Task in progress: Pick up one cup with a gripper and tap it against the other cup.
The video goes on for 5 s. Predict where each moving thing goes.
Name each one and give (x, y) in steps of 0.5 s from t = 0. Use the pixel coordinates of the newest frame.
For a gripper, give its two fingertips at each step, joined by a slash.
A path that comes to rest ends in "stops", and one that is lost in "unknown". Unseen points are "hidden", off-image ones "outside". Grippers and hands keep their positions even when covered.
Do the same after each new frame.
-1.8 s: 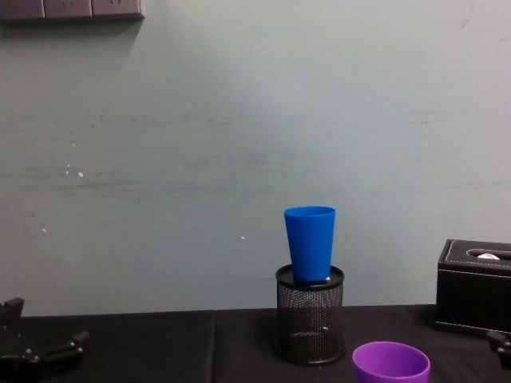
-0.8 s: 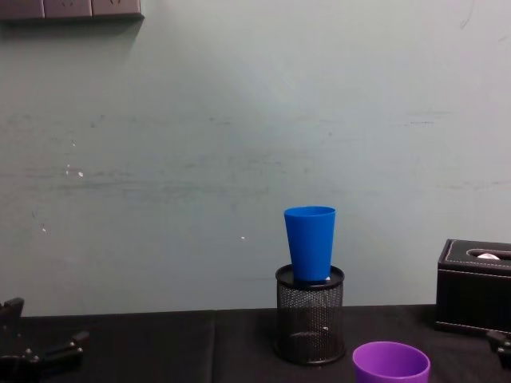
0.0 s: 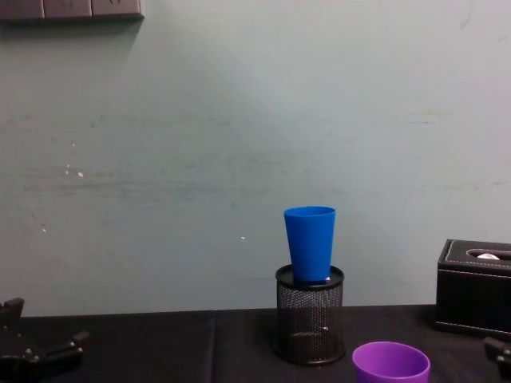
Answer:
purple plastic cup: (390, 377) (390, 377) (390, 377) (390, 377) (390, 377) (390, 377) (390, 377) (390, 377) (390, 377) (390, 377) (390, 343)
robot's right gripper: (490, 348)/outside (469, 381)/outside outside/(497, 369) outside/(452, 374) outside/(431, 361) outside/(415, 357) outside/(413, 357) outside/(406, 360) outside/(404, 360) outside/(405, 360) (365, 364)/(406, 345)

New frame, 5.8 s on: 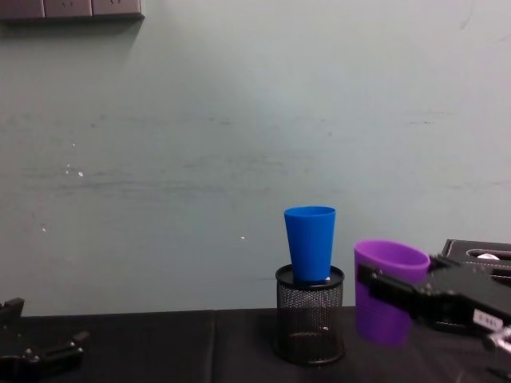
purple plastic cup: (388, 290) (378, 254) (378, 257) (372, 257) (357, 248) (349, 236) (343, 230) (338, 228) (334, 225) (343, 231) (367, 248)
robot's right gripper: (361, 270)/(402, 257) (351, 233)/(393, 223) (352, 236)/(394, 226) (345, 237)/(386, 227) (331, 228)/(371, 218) (326, 217)/(364, 208) (320, 213)/(358, 204) (315, 211)/(352, 202) (312, 207)/(349, 198) (321, 213)/(358, 204) (343, 229)/(382, 218)

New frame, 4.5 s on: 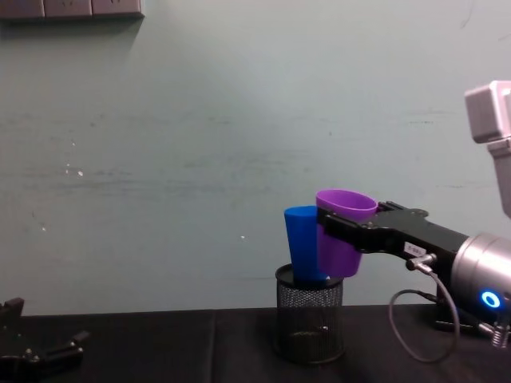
purple plastic cup: (343, 231) (367, 248) (374, 253) (379, 258) (393, 271) (411, 282) (417, 285) stops
robot's right gripper: (321, 213)/(358, 204) (343, 229)/(382, 218) (350, 233)/(388, 222) (350, 233)/(389, 222) (368, 251)/(408, 240) (385, 260)/(425, 247) (391, 263)/(432, 250) stops

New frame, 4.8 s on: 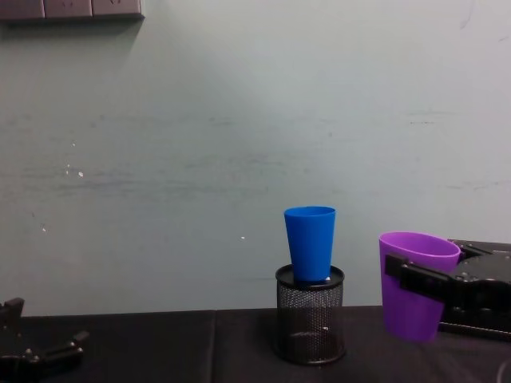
purple plastic cup: (416, 285) (416, 285) (416, 297) (415, 316) (414, 336) (413, 351) (408, 363) (402, 373) (398, 374) stops
robot's right gripper: (389, 263)/(430, 249) (389, 263)/(430, 249) (389, 265)/(429, 251) (386, 286)/(425, 272) (387, 317)/(427, 301) (389, 343)/(427, 323) (379, 360)/(417, 338) (377, 377)/(413, 354) (373, 380)/(409, 357) stops

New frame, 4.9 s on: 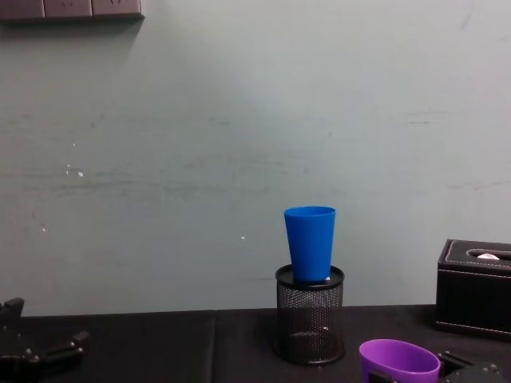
robot's right gripper: (373, 381)/(409, 358) (373, 380)/(409, 358) (373, 380)/(409, 358) (373, 380)/(409, 358) (372, 381)/(410, 357) outside/(417, 355) (366, 378)/(416, 348) (364, 352)/(414, 323) (358, 338)/(409, 309) (362, 336)/(413, 308) (389, 313)/(443, 293)

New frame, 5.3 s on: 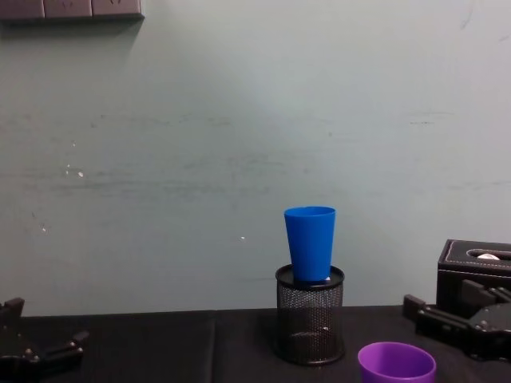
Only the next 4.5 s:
robot's right gripper: (406, 306)/(463, 289) (432, 312)/(492, 298) (441, 332)/(500, 317) (445, 349)/(504, 333) stops

